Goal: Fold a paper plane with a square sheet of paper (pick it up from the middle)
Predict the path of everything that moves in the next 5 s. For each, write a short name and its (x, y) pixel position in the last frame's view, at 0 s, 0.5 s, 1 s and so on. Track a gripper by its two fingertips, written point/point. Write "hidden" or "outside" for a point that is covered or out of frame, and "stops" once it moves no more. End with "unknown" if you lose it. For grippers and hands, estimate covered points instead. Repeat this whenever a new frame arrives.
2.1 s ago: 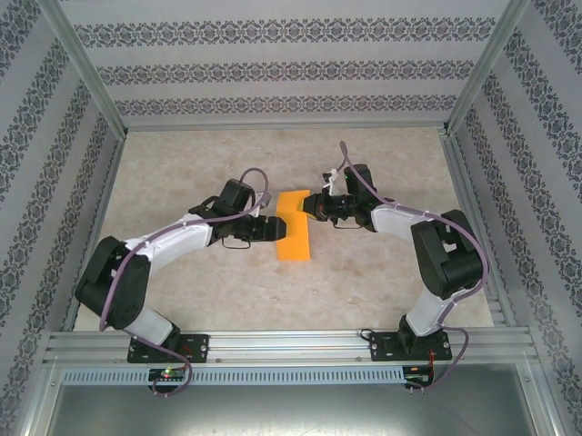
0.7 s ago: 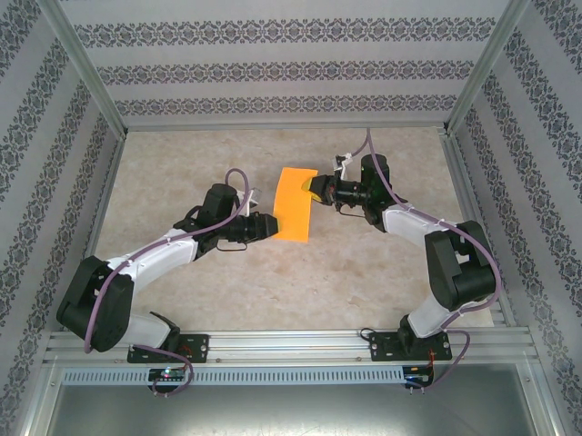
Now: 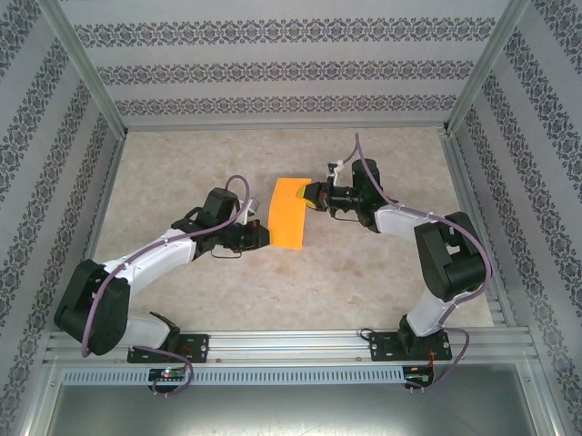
orange folded paper sheet: (288, 213) (292, 216) (296, 220) (300, 223) stops
robot's left gripper: (271, 241)/(272, 241) (274, 249)/(275, 248) (281, 247)/(283, 246) (284, 247)/(285, 246) (284, 249)/(285, 248) (287, 241)/(290, 240) (286, 241)/(291, 239) (284, 241)/(288, 240) (282, 241)/(285, 240) (291, 236)/(292, 236) (300, 237)/(301, 237)
robot's right gripper: (298, 196)/(298, 196) (297, 209)/(297, 209) (301, 213)/(303, 214) (310, 219)/(319, 222) (320, 207)/(327, 208) (315, 215)/(316, 216) stops

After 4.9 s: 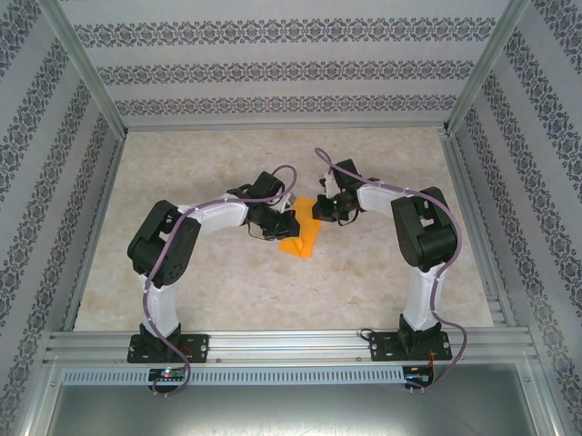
robot's left gripper: (298, 237)/(299, 237) (305, 234)/(306, 234) (307, 236)/(308, 236) (307, 237)/(308, 236) (310, 234)/(311, 234) (312, 234)/(313, 233) (310, 234)/(312, 234) (309, 234)/(310, 234) (308, 234)/(309, 234) (307, 234)/(311, 234) (309, 234)/(317, 233)

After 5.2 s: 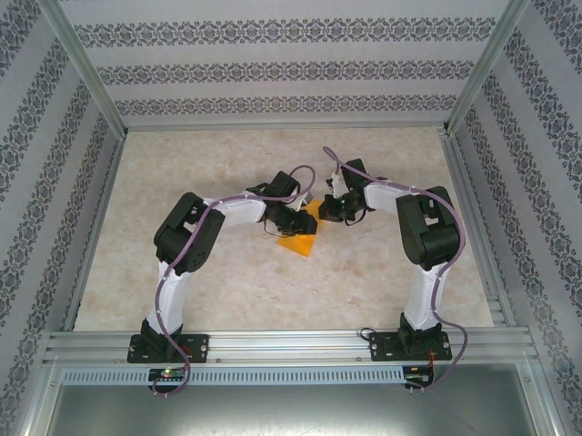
robot's left gripper: (310, 234)/(316, 234) (311, 236)/(312, 236) (312, 236)/(313, 236) (312, 237)/(313, 237) (314, 237)/(314, 237) (309, 233)/(310, 233) (303, 233)/(304, 233) stops
robot's right gripper: (320, 217)/(320, 217) (321, 219)/(321, 219) (316, 229)/(316, 229) (316, 233)/(316, 233) (318, 235)/(318, 235) (319, 234)/(319, 234) (319, 234)/(319, 234) (319, 234)/(319, 234) (319, 229)/(321, 229) (307, 239)/(308, 239) (307, 246)/(308, 246)

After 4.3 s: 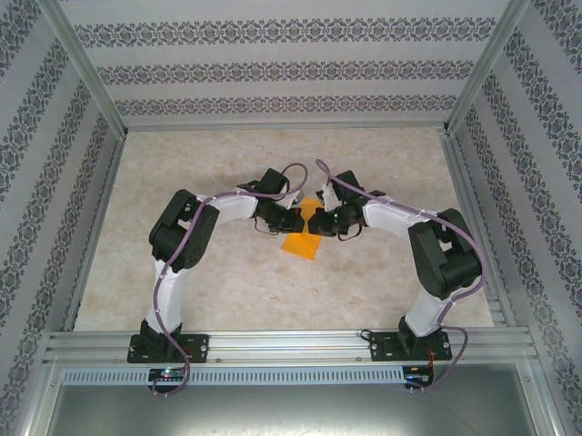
robot's right gripper: (309, 231)/(311, 231) (308, 244)/(308, 244) (305, 248)/(306, 249) (309, 250)/(310, 250) (309, 252)/(309, 252) (308, 254)/(308, 254) (306, 256)/(307, 256) (306, 258)/(306, 258) (307, 263)/(307, 263) (306, 247)/(306, 247) (307, 253)/(307, 253)

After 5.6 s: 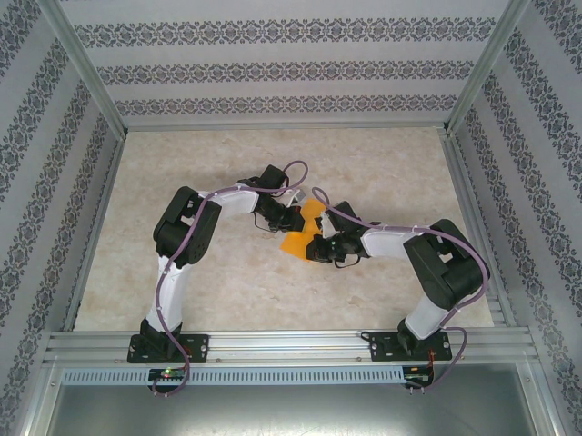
robot's left gripper: (302, 232)/(303, 232) (301, 228)/(301, 228) (293, 214)/(294, 214) (301, 233)/(302, 233) (312, 238)/(312, 238) (312, 238)/(312, 237) (311, 236)/(311, 236) (308, 233)/(309, 233) stops
robot's right gripper: (307, 258)/(307, 258) (307, 258)/(307, 258) (308, 260)/(308, 260) (310, 262)/(310, 262) (312, 264)/(312, 264) (313, 264)/(313, 264) (313, 263)/(313, 263) (315, 269)/(315, 269) (314, 249)/(314, 249) (313, 238)/(313, 238) (325, 235)/(325, 235)

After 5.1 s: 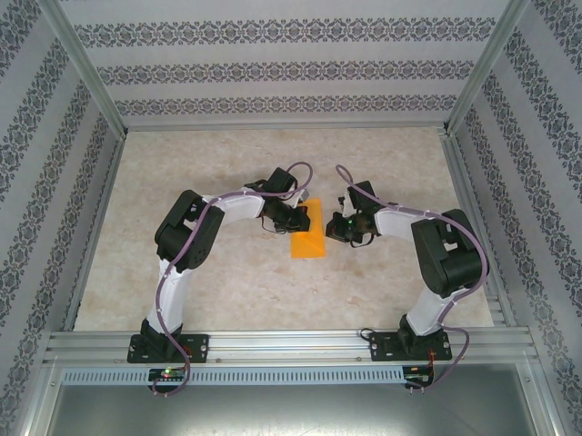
orange folded paper sheet: (306, 228) (306, 228) (306, 228) (306, 228) (306, 228) (306, 228) (306, 227) (304, 223) (303, 218) (302, 215) (301, 212)
robot's left gripper: (307, 230)/(308, 230) (307, 230)/(308, 230) (307, 229)/(309, 229) (305, 228)/(308, 228) (297, 223)/(306, 223) (289, 233)/(301, 233) (284, 233)/(299, 232) (290, 226)/(304, 220) (299, 210)/(310, 202) (304, 211)/(313, 202) (307, 209)/(316, 201)
robot's right gripper: (328, 234)/(328, 234) (320, 222)/(323, 223) (317, 224)/(322, 226) (316, 225)/(323, 227) (316, 225)/(324, 227) (315, 228)/(321, 230) (311, 231)/(312, 231) (311, 218)/(311, 218) (311, 209)/(311, 209) stops

